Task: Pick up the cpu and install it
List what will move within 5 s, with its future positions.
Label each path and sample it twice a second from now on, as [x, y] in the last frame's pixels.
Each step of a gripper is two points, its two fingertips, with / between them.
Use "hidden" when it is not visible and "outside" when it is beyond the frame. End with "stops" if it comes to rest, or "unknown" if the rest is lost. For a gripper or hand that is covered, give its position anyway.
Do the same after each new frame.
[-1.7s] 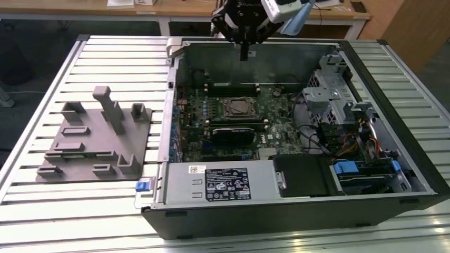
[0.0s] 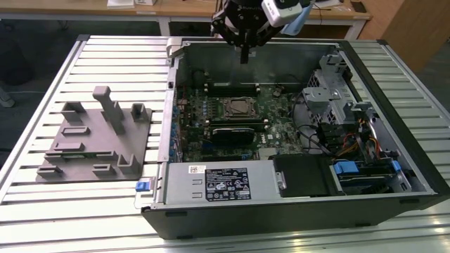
gripper: [243, 65]/[243, 65] [243, 65]/[243, 65] [243, 66]/[243, 66] [243, 67]/[243, 67] [243, 68]/[243, 68] [243, 69]/[243, 69] [244, 73]/[243, 73] stops

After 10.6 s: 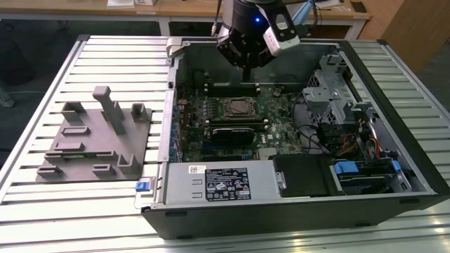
gripper: [245, 83]/[245, 82] [245, 84]/[245, 84] [245, 86]/[245, 86] [246, 87]/[245, 87] [245, 88]/[245, 88] [245, 89]/[245, 89] [245, 89]/[245, 89] [245, 91]/[245, 91] [247, 92]/[246, 92] [246, 95]/[246, 95] [247, 96]/[246, 96]

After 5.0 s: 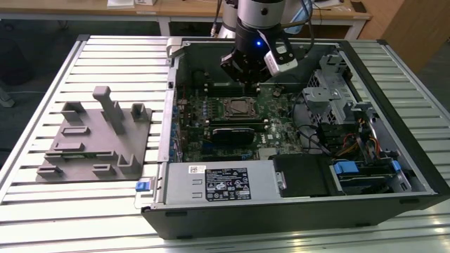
gripper: [247, 96]/[246, 96] [247, 96]/[247, 96] [247, 98]/[247, 98] [247, 100]/[246, 100] [247, 102]/[247, 102] [247, 105]/[247, 105] [247, 105]/[246, 105] [247, 107]/[246, 107] stops

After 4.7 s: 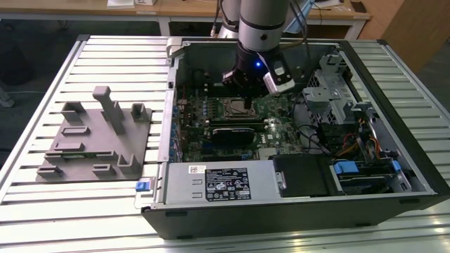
gripper: [247, 109]/[246, 109] [246, 111]/[246, 111] [245, 113]/[245, 113] [243, 114]/[242, 114] [242, 114]/[242, 114] [242, 114]/[242, 114] [242, 115]/[242, 115] [241, 115]/[241, 115] stops

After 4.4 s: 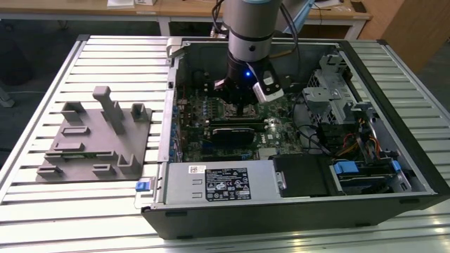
gripper: [239, 115]/[239, 115] [239, 116]/[239, 116] [238, 116]/[238, 116] [238, 116]/[237, 116] [237, 116]/[237, 116] [235, 118]/[235, 118] [233, 118]/[233, 118] [232, 119]/[232, 119] [232, 119]/[231, 119] stops

